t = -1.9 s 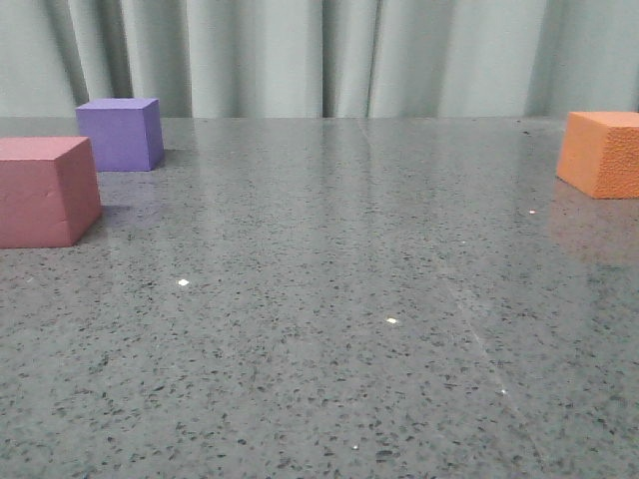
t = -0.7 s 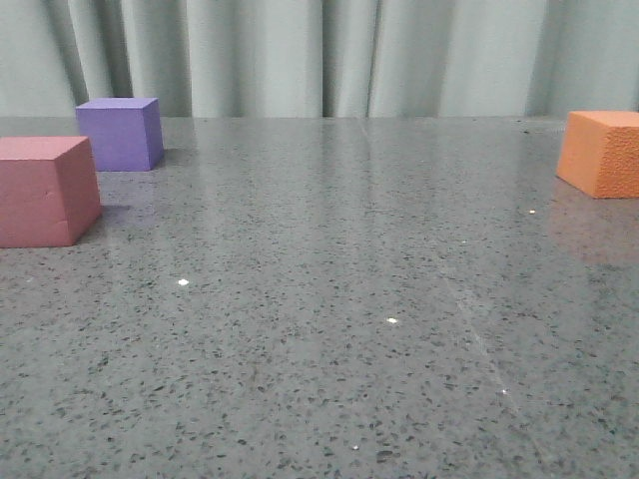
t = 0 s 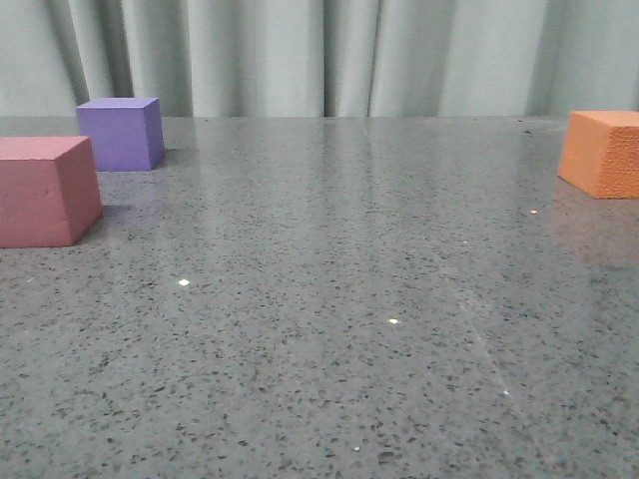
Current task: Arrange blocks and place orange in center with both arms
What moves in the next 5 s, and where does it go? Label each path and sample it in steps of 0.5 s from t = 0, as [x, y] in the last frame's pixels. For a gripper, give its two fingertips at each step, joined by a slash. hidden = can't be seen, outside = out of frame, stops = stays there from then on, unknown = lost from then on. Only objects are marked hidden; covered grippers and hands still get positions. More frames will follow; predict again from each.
orange foam block: [610, 155] [610, 155] [610, 155] [610, 155] [608, 149] [597, 121] [537, 99] [379, 88] [300, 151] [297, 153] [295, 156]
robot's right gripper: outside outside [601, 33]/outside [594, 79]/outside [583, 117]/outside [579, 145]/[635, 144] [502, 52]/[557, 59] [349, 77]/[405, 81] [275, 138]/[331, 141] [264, 133]/[338, 138] outside

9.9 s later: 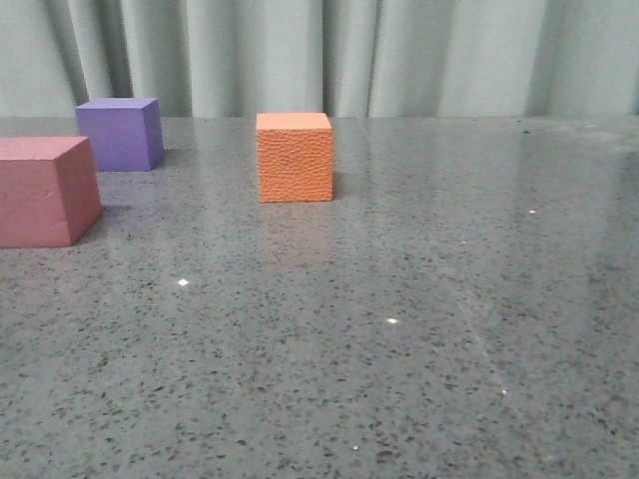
orange foam block: [295, 157] [295, 157] [295, 157] [295, 157] [295, 157] [295, 157] [295, 157] [295, 157] [293, 157] [271, 126] [186, 58]
robot's left gripper: outside outside outside outside outside [284, 28]/[366, 10] [258, 41]/[339, 27] [257, 106]/[334, 98] [260, 145]/[334, 140] [273, 144]/[320, 141] outside

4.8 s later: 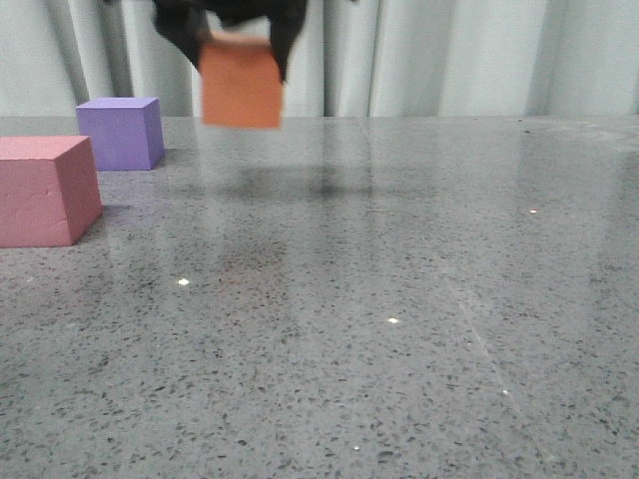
orange foam block: [241, 80] [104, 24] [46, 21] [57, 62] [78, 108] [86, 130] [91, 149] [92, 154] [92, 154] [86, 154] [82, 154]
robot's left gripper: [221, 64]/[271, 62] outside outside [41, 36]/[93, 35] [67, 98]/[116, 99] [70, 111]/[117, 110] [78, 142]/[123, 141] [76, 142]/[127, 142] [72, 141]/[126, 142] [64, 140]/[118, 144] [49, 145]/[132, 149]

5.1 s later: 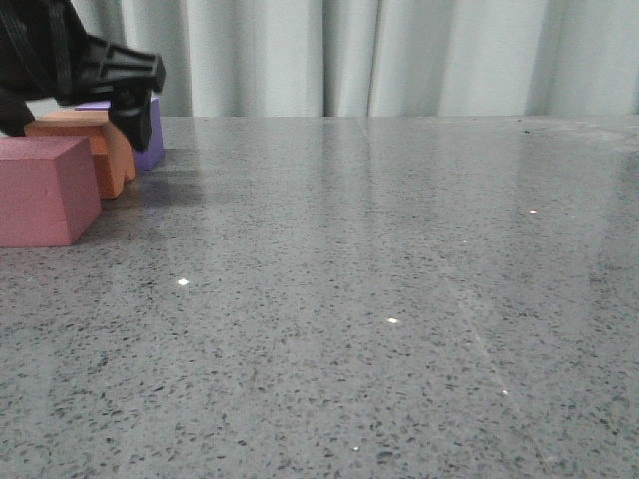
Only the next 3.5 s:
robot's left gripper: [48, 132]/[131, 135] outside outside outside outside outside outside outside

